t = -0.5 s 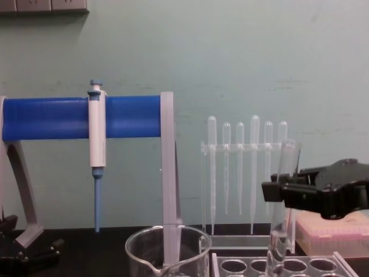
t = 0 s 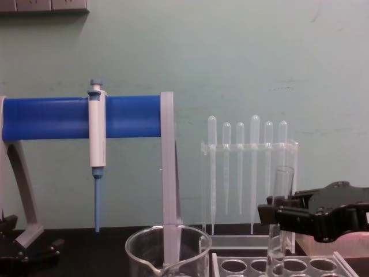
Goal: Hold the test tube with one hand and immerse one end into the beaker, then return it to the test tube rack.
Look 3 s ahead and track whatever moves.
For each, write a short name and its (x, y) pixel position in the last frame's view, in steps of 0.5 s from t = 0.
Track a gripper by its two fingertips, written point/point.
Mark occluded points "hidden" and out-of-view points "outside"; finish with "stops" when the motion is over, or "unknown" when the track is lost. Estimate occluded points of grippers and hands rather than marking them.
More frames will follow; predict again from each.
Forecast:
glass test tube: (278, 235) (278, 242) (279, 249) (278, 253) (275, 255) stops
robot's right gripper: (265, 215)/(272, 208) (264, 222)/(271, 215) (260, 225)/(272, 212) (256, 150)/(284, 129) (313, 140)/(356, 123) (348, 205)/outside (343, 219)/outside

